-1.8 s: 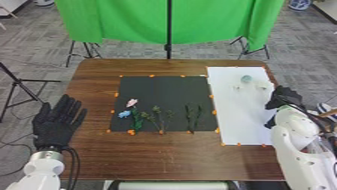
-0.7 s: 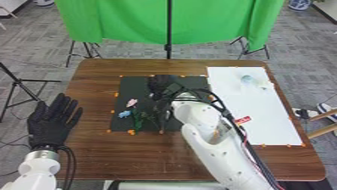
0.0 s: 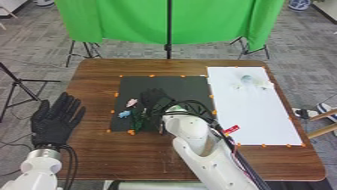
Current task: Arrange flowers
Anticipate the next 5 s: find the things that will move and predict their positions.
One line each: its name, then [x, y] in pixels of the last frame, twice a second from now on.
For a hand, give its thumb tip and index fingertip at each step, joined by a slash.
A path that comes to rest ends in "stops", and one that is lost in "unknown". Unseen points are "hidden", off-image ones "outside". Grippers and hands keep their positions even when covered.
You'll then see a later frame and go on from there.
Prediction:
small cream flower: [236, 87] hidden hidden [236, 87] [236, 87] [206, 79] [173, 90] [168, 104] [168, 110] [165, 114] [164, 115]
right hand: [148, 115]/[144, 107] [176, 97]/[174, 90] [204, 80]/[203, 73] [232, 82]/[232, 75] [234, 91]/[236, 84] [206, 82]/[208, 75] [174, 94]/[172, 86] [170, 107]/[166, 99] [169, 112]/[166, 105] [166, 117]/[162, 108] [166, 117]/[162, 106]

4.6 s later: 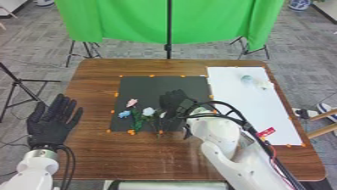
large white flower: [265, 85] [265, 85] hidden hidden [265, 85] [265, 85] [224, 90] [192, 95] [191, 104] stops
left hand: [81, 108]/[74, 101] [82, 109]/[74, 101] [82, 109]/[75, 101] [82, 110]/[75, 102] [83, 113]/[77, 105] [90, 115]/[84, 107] [87, 114]/[82, 106] [85, 113]/[80, 105] [83, 113]/[77, 105] [82, 113]/[76, 105] [84, 109]/[78, 102]
right hand: [165, 118]/[162, 108] [166, 117]/[163, 106] [211, 91]/[207, 81] [246, 86]/[245, 79] [258, 99]/[259, 93] [254, 99]/[257, 90] [220, 97]/[220, 89] [192, 98]/[189, 89] [192, 108]/[188, 99] [192, 107]/[190, 93] [221, 87]/[220, 78]

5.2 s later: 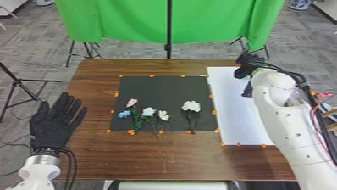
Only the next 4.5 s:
teal flower: [246, 79] [246, 79] [232, 91] [218, 103] [209, 112] [208, 115] stops
left hand: [85, 108]/[79, 100] [90, 107]/[85, 100] [89, 108]/[84, 100] [88, 108]/[84, 100] [87, 109]/[82, 101] [82, 107]/[78, 98] [74, 96]/[70, 88] [68, 86]/[64, 78] [64, 77]/[61, 69] [67, 79]/[64, 71]
right hand: [235, 77]/[235, 71] [246, 91]/[244, 83] [233, 100]/[231, 91] [221, 109]/[218, 100] [212, 117]/[208, 106] [214, 107]/[209, 95] [224, 75]/[219, 63] [231, 63]/[231, 53] [234, 65]/[240, 56] [231, 66]/[235, 59]

